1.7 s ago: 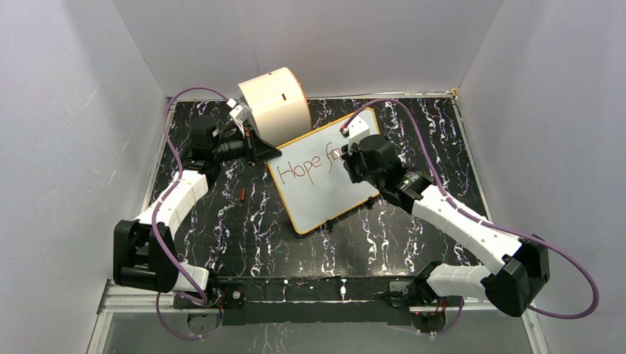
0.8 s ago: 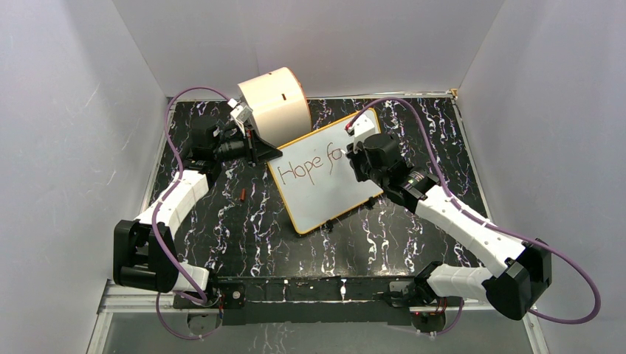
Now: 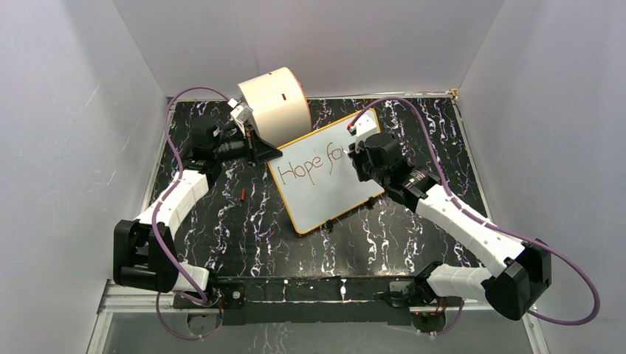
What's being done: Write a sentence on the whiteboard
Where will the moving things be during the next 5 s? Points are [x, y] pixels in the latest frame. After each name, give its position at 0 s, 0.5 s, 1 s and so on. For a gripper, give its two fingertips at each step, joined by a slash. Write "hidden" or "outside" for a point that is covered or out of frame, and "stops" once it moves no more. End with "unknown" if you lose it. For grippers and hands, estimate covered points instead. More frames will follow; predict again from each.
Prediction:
white marker pen: [354, 155] [355, 159] [356, 162] [356, 158] [357, 155] [361, 154] [362, 159] [350, 178] [332, 199] [317, 208] [309, 208]
robot's right gripper: [354, 162]/[357, 161] [357, 168]/[359, 167] [357, 168]/[359, 167] [355, 162]/[357, 161] [357, 159]/[360, 158] [360, 158]/[362, 157] [362, 162]/[365, 161] [350, 183]/[353, 182] [334, 203]/[336, 202] [321, 209]/[324, 207] [311, 209]/[313, 207]

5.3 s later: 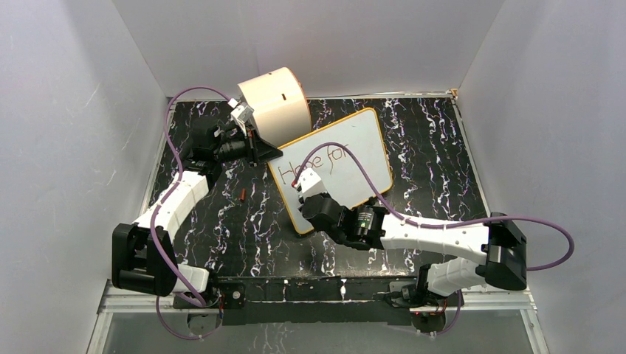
robot's right gripper: [311, 208]/[313, 207] [309, 210]/[312, 209] [314, 221]/[316, 219] [314, 222]/[316, 221] [312, 215]/[315, 213] [311, 212]/[313, 211] [311, 213]/[313, 211] [316, 220]/[318, 219] [315, 220]/[317, 218] stops

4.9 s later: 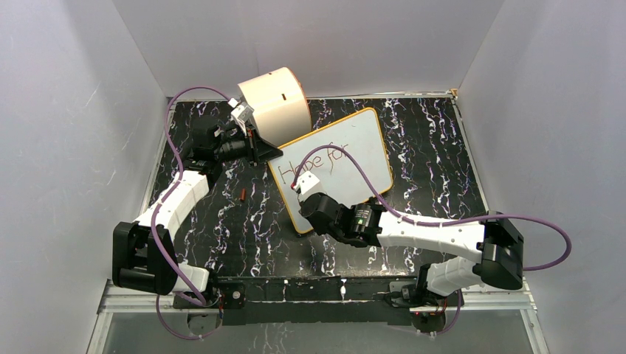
white marker pen: [306, 206] [308, 207] [312, 206] [315, 206] [316, 207] [321, 205] stops
robot's right gripper: [313, 215]/[315, 213] [314, 215]/[316, 213] [317, 210]/[319, 208] [320, 215]/[322, 213] [322, 217]/[324, 215] [323, 212]/[325, 210] [324, 210]/[327, 208] [324, 209]/[327, 207] stops

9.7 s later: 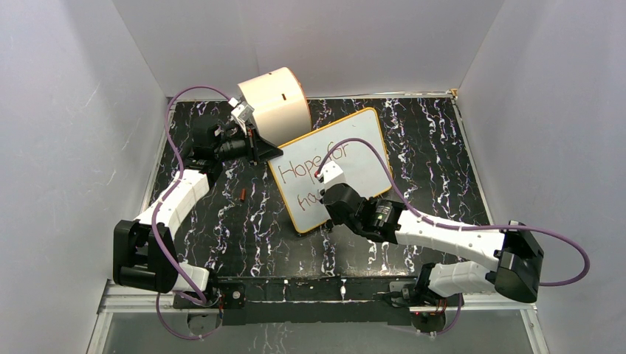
robot's right gripper: [330, 204]/[333, 203] [331, 211]/[334, 210] [336, 222]/[338, 221] [334, 215]/[336, 213] [333, 213]/[335, 211] [335, 219]/[337, 217] [336, 220]/[338, 219] [333, 206]/[335, 205] stops

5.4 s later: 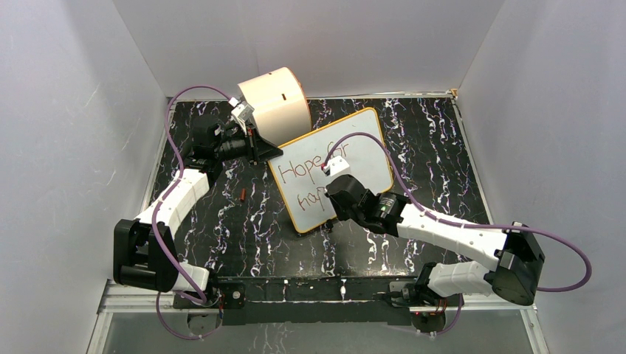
robot's right gripper: [336, 203]/[338, 202] [335, 209]/[337, 208] [334, 212]/[336, 210] [340, 203]/[342, 201] [338, 201]/[340, 200] [341, 210]/[344, 209] [343, 216]/[345, 214] [340, 203]/[342, 202] [338, 202]/[341, 201] [338, 202]/[341, 201] [341, 213]/[343, 211]

